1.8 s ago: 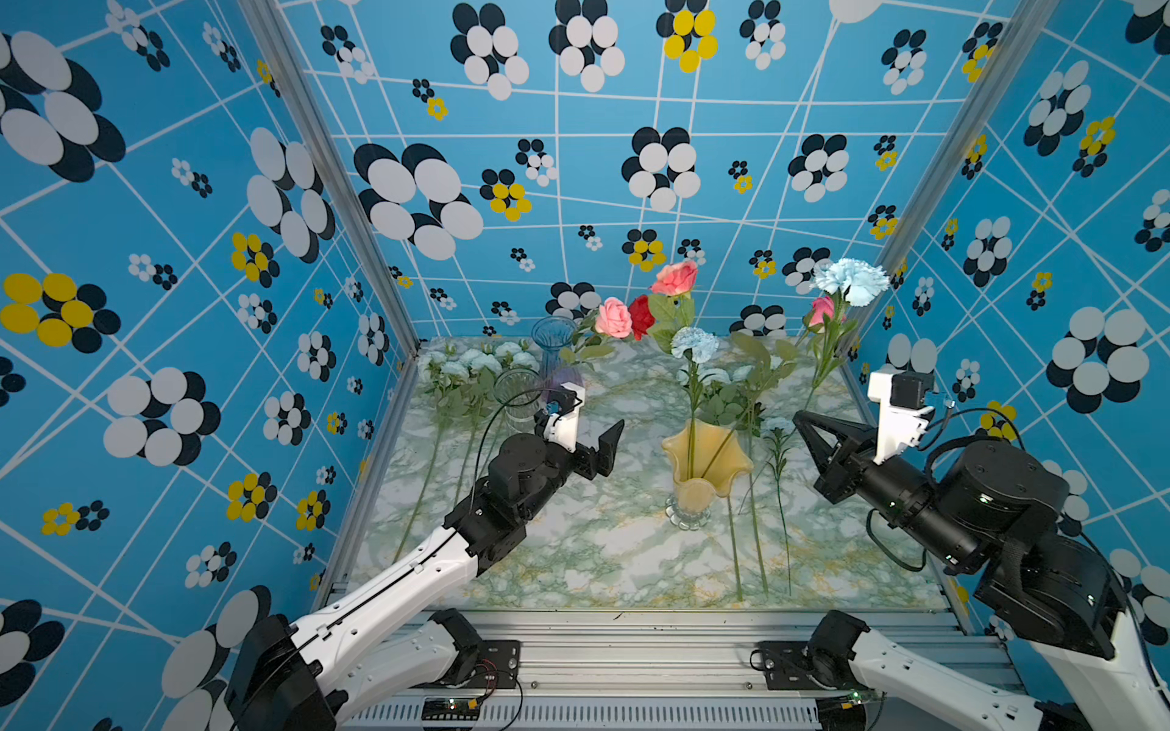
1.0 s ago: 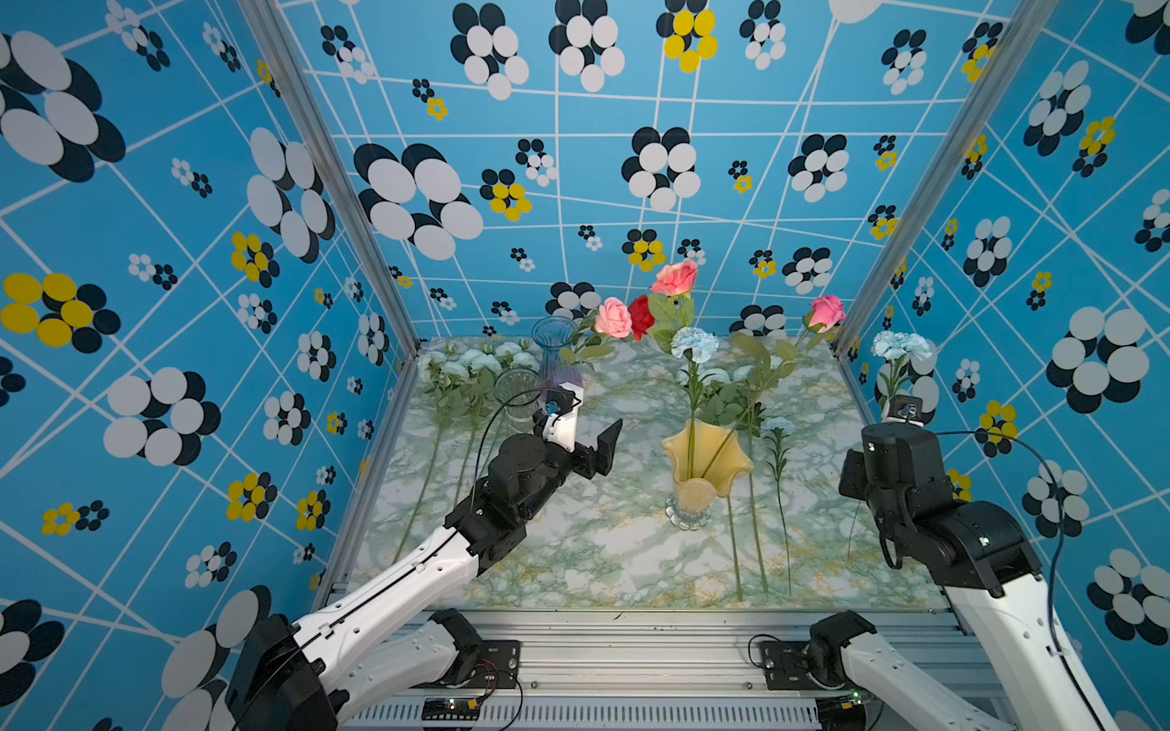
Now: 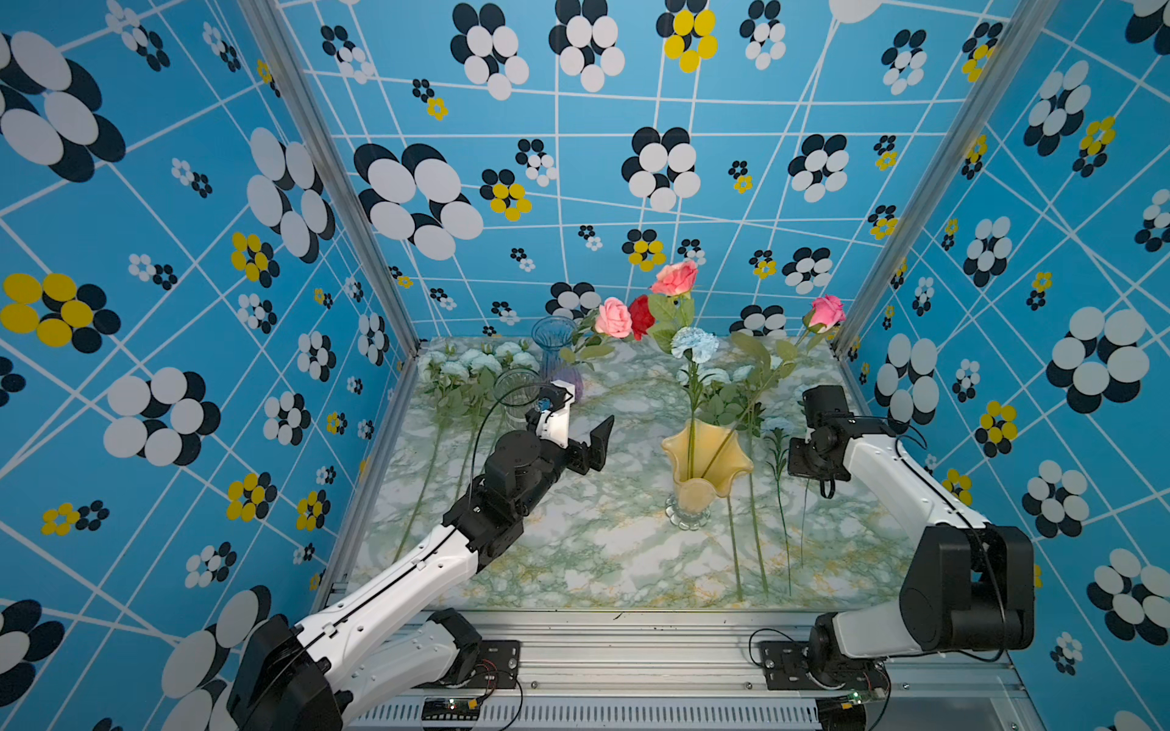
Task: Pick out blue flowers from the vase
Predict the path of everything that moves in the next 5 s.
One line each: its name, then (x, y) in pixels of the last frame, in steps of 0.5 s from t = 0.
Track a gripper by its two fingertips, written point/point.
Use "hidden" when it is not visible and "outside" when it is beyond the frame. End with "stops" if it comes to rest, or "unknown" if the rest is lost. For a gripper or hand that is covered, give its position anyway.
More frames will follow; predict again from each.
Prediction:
robot's left gripper: (569, 402)/(612, 418) (570, 402)/(613, 419) (570, 403)/(613, 418) (571, 403)/(614, 419) (584, 408)/(626, 429) (650, 397)/(676, 411) (683, 411)/(698, 418) (688, 410)/(699, 415) stops
robot's right gripper: (809, 468)/(810, 469) (812, 472)/(813, 473) (805, 473)/(806, 473) (791, 465)/(812, 469) (793, 449)/(820, 459) (755, 445)/(774, 450) (747, 445)/(766, 449) stops

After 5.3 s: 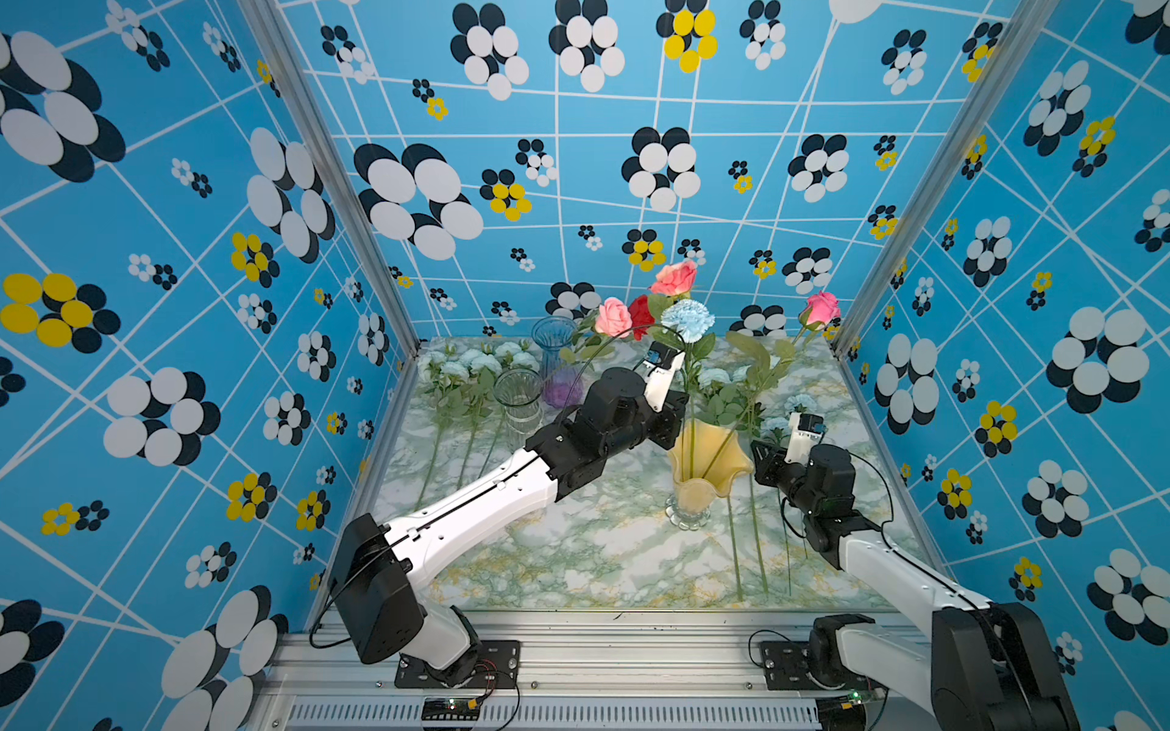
light blue carnation: (687, 378) (695, 320) (706, 296) (703, 334) (691, 332) stops
robot's left gripper: (687, 397)/(688, 397) (706, 331)/(708, 332) (714, 303)/(715, 304) (701, 363)/(702, 363) (685, 346)/(686, 347) (689, 348)/(690, 349) (687, 357)/(688, 358) stops
robot's right gripper: (753, 443)/(759, 444) (753, 443)/(760, 444) (764, 436)/(778, 439) (793, 377)/(812, 373) (732, 356)/(740, 348) (684, 386)/(689, 378) (682, 387)/(686, 381) (681, 380)/(685, 375) (671, 381)/(675, 376) (680, 378)/(684, 373) (681, 376)/(682, 376)

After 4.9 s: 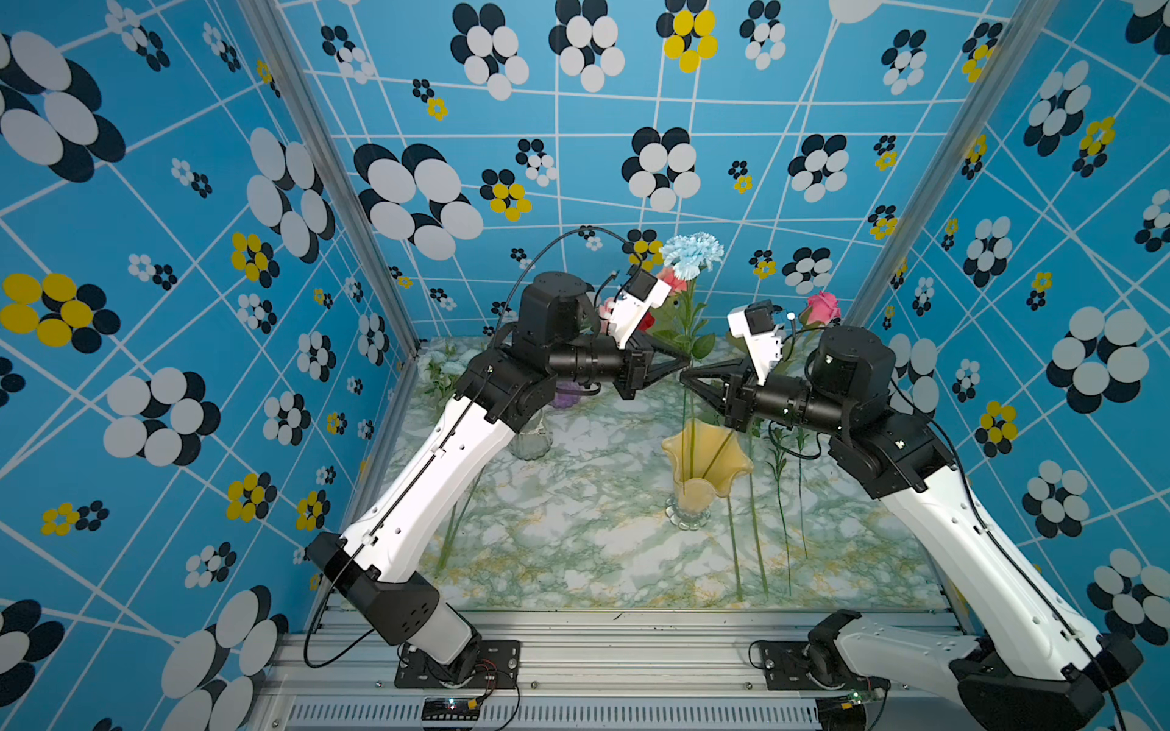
light blue carnation: (689, 342) (708, 335) (727, 328) (787, 342) (867, 368) (870, 425) (843, 439) (838, 444) (836, 449) (826, 448) (824, 448)
robot's left gripper: (688, 359)/(689, 360) (671, 353)/(687, 370) (610, 363)/(638, 381) (588, 396)/(621, 412) (585, 393)/(618, 410) (568, 391)/(604, 408) (553, 396)/(590, 411) (528, 397)/(566, 408) stops
robot's right gripper: (681, 377)/(682, 375) (682, 374)/(683, 373) (695, 367)/(696, 367) (760, 368)/(761, 368) (846, 402)/(847, 402) (859, 446)/(861, 446) (840, 451)/(841, 451) (831, 442)/(832, 442) (833, 446)/(834, 446) (824, 462)/(826, 463) (818, 447)/(840, 448)

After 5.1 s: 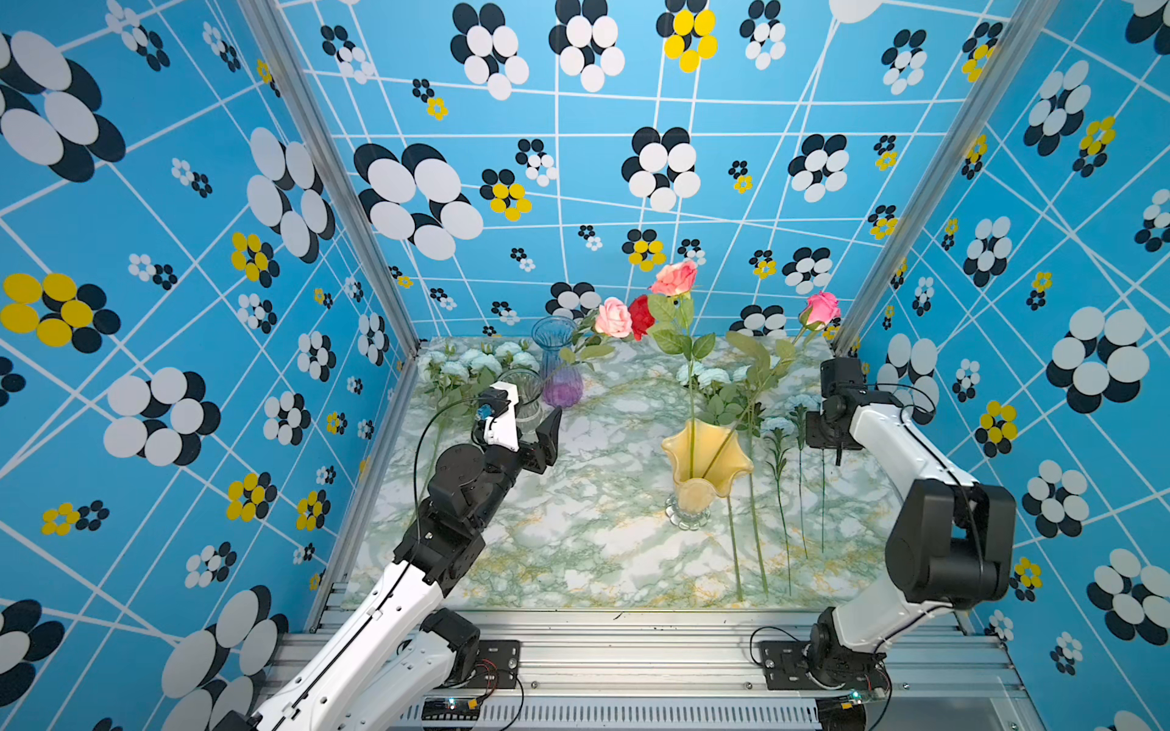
yellow fluted vase: (702, 471) (702, 471) (702, 471) (702, 471) (702, 471) (702, 471) (698, 473) (686, 471) (649, 471) (611, 475) (600, 469)
coral rose: (682, 349) (682, 349) (682, 349) (682, 349) (682, 349) (684, 349) (722, 353) (718, 353) (671, 351) (630, 354) (620, 349)
bright pink rose: (770, 373) (770, 373) (770, 373) (770, 373) (770, 373) (771, 373) (801, 406) (788, 409) (742, 402) (704, 402) (690, 395)
robot's left gripper: (523, 399)/(560, 409) (550, 406)/(588, 418) (581, 404)/(617, 417) (638, 424)/(672, 434) (654, 446)/(684, 457) (665, 451)/(689, 458) (667, 447)/(678, 450) (657, 445)/(665, 447) (620, 448)/(628, 449) (581, 454)/(588, 455) (567, 447)/(575, 449)
robot's right gripper: (820, 438)/(843, 439) (790, 440)/(827, 456) (757, 445)/(792, 458) (754, 440)/(790, 451) (751, 439)/(787, 450) stops

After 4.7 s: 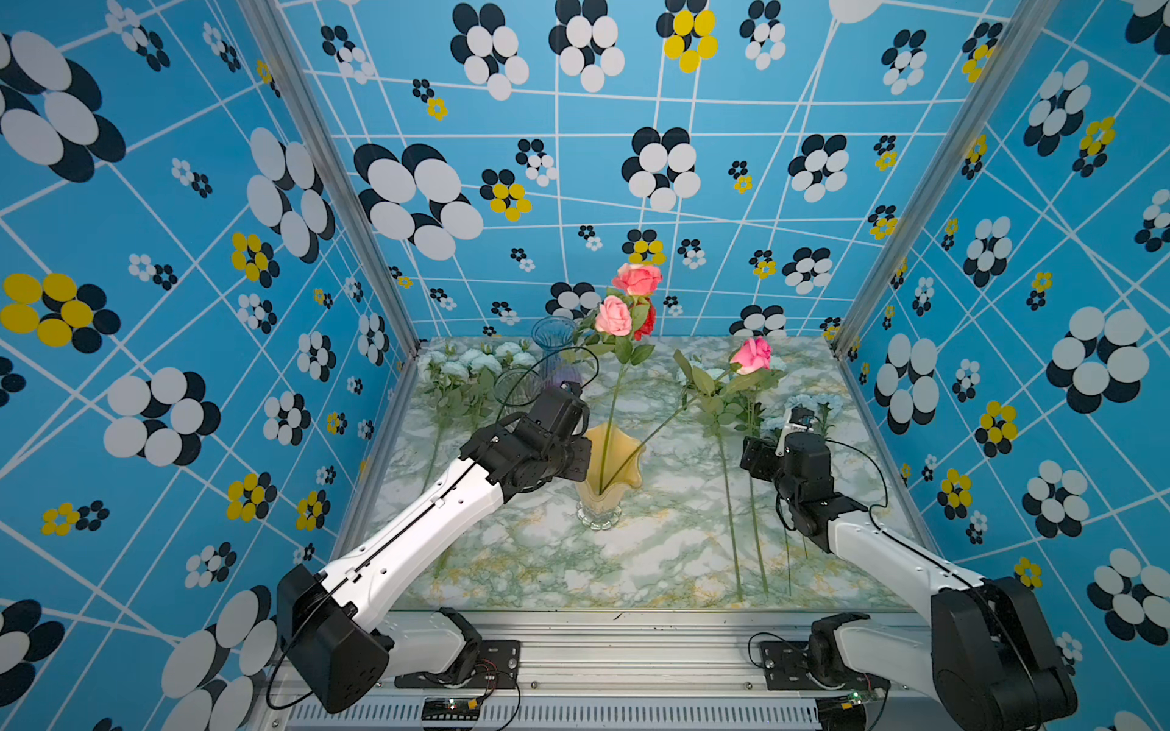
yellow fluted vase: (601, 473) (598, 465) (595, 458) stops
bright pink rose: (695, 402) (686, 391) (678, 380) stops
robot's left gripper: (571, 451)/(579, 453) (567, 442)/(575, 444) (563, 428)/(574, 431) (551, 409)/(585, 420) (551, 407)/(591, 428) (476, 453)/(526, 459) (433, 461)/(485, 452) (441, 459)/(489, 453) (458, 452)/(504, 451) (469, 449)/(514, 450) (467, 436)/(511, 436)
robot's right gripper: (746, 439)/(781, 448) (746, 439)/(780, 448) (745, 437)/(780, 446) (744, 437)/(779, 446) (743, 437)/(778, 445) (759, 432)/(801, 440) (799, 432)/(853, 442) (803, 444)/(851, 458) (801, 445)/(848, 459) (786, 443)/(830, 454) (764, 435)/(808, 440)

